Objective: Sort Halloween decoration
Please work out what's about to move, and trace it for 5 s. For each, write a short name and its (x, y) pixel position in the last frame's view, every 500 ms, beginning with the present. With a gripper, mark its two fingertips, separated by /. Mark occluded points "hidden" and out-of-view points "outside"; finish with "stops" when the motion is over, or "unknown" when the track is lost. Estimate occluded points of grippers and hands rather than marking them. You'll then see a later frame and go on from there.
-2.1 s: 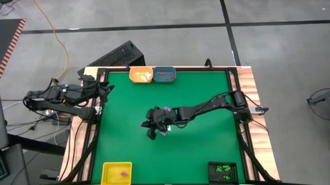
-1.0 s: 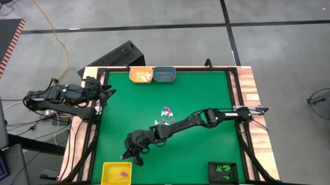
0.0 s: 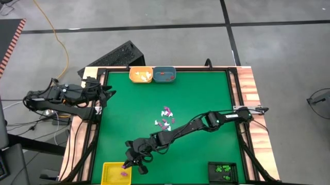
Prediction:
robot's right gripper: (124, 168)/(124, 167) (125, 170)/(123, 166) (128, 158)/(128, 154) (160, 132)/(161, 128) (188, 122)/(191, 118) (180, 125)/(184, 123) (172, 117)/(176, 116) (169, 119)/(174, 118) (169, 122)/(174, 121) (173, 123)/(175, 123) (174, 120)/(174, 120)

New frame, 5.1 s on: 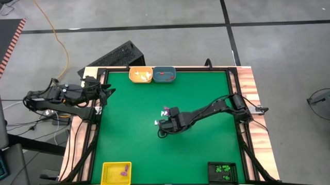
purple Halloween decoration: hidden hidden (132, 126) (123, 139) (115, 152) (116, 159) (118, 165) (121, 171) (123, 171) (125, 172) (126, 172)
robot's left gripper: (112, 85)/(116, 89) (113, 88)/(116, 92) (114, 92)/(117, 96) stops
robot's right gripper: (172, 119)/(173, 119) (151, 118)/(152, 118) (136, 124)/(136, 124) (125, 140)/(125, 140) (115, 152)/(115, 152) (120, 168)/(120, 168) (120, 170)/(120, 170) (123, 172)/(123, 172) (123, 174)/(123, 171) (122, 173)/(122, 169) (123, 155)/(124, 151)

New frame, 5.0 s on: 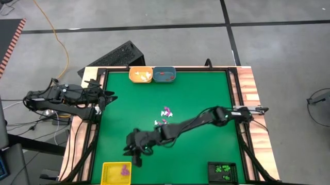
purple Halloween decoration: (169, 110) hidden (169, 110) (169, 110) (169, 110) (168, 110) (167, 109) (163, 109) (159, 110) (155, 112) (150, 117)
robot's left gripper: (115, 94)/(117, 97) (115, 94)/(117, 97) (115, 95)/(118, 99) (113, 88)/(116, 92) (112, 86)/(116, 89) (112, 86)/(116, 89) (112, 86)/(116, 89) (112, 87)/(116, 90) (112, 87)/(116, 90) (114, 90)/(117, 94) (115, 96)/(118, 100)
robot's right gripper: (123, 155)/(124, 151) (171, 115)/(173, 111) (179, 110)/(181, 106) (174, 106)/(177, 103) (167, 109)/(169, 106) (167, 110)/(170, 108) (167, 112)/(169, 111) (168, 107)/(168, 107) (163, 107)/(163, 107) (156, 114)/(156, 114) (154, 118)/(154, 118)

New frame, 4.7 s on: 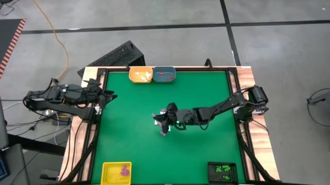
purple Halloween decoration: (154, 115) (147, 119) (126, 135) (117, 159) (122, 174) (122, 171) (124, 171) (127, 170) stops
robot's left gripper: (114, 92)/(117, 96) (116, 98)/(118, 102) (117, 98)/(118, 102) (116, 99)/(117, 103) (116, 99)/(117, 102) (116, 99)/(117, 102) (116, 99)/(117, 102) (116, 99)/(117, 102) (116, 99)/(117, 102) (116, 98)/(117, 102) (116, 91)/(117, 95)
robot's right gripper: (155, 117)/(155, 117) (148, 120)/(148, 120) (128, 136)/(128, 136) (117, 159)/(117, 159) (124, 176)/(124, 176) (123, 173)/(123, 172) (122, 173)/(124, 169) (122, 161)/(124, 157) (147, 125)/(148, 121) (175, 96)/(177, 92) (197, 82)/(199, 77)

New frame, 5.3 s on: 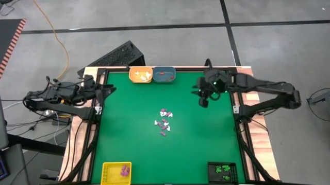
purple Halloween decoration: (163, 110) (163, 110) (163, 110) (163, 110) (163, 110) (163, 110) (161, 109) (155, 104) (142, 108) (132, 118) (128, 137)
robot's left gripper: (114, 86)/(116, 88) (112, 82)/(115, 84) (111, 80)/(114, 82) (110, 79)/(113, 81) (109, 78)/(113, 80) (109, 78)/(112, 80) (109, 78)/(112, 80) (109, 78)/(113, 80) (110, 80)/(114, 82) (113, 85)/(116, 88) (116, 90)/(117, 94)
robot's right gripper: (192, 91)/(193, 87) (175, 102)/(174, 98) (166, 110)/(166, 106) (165, 112)/(164, 108) (164, 110)/(163, 107) (164, 113)/(163, 110) (164, 109)/(164, 109) (157, 103)/(157, 102) (142, 102)/(142, 102) (133, 114)/(133, 114) (120, 134)/(120, 133)

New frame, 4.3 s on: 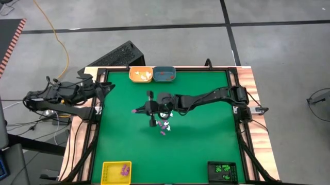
purple Halloween decoration: (134, 111) (130, 130) (126, 148) (122, 165) (121, 172) (121, 169) (122, 167) (126, 166) stops
robot's left gripper: (112, 83)/(115, 85) (115, 88)/(117, 92) (116, 92)/(117, 97) (116, 92)/(117, 97) (115, 92)/(117, 97) (115, 92)/(117, 97) (115, 93)/(117, 97) (115, 93)/(117, 97) (115, 92)/(117, 97) (114, 90)/(117, 95) (110, 82)/(114, 86)
robot's right gripper: (136, 110)/(136, 110) (124, 127)/(124, 126) (117, 145)/(117, 144) (123, 164)/(123, 164) (122, 171)/(121, 171) (122, 170)/(122, 170) (123, 169)/(122, 166) (120, 163)/(119, 159) (144, 126)/(143, 121) (174, 112)/(174, 108) (180, 108)/(180, 105)

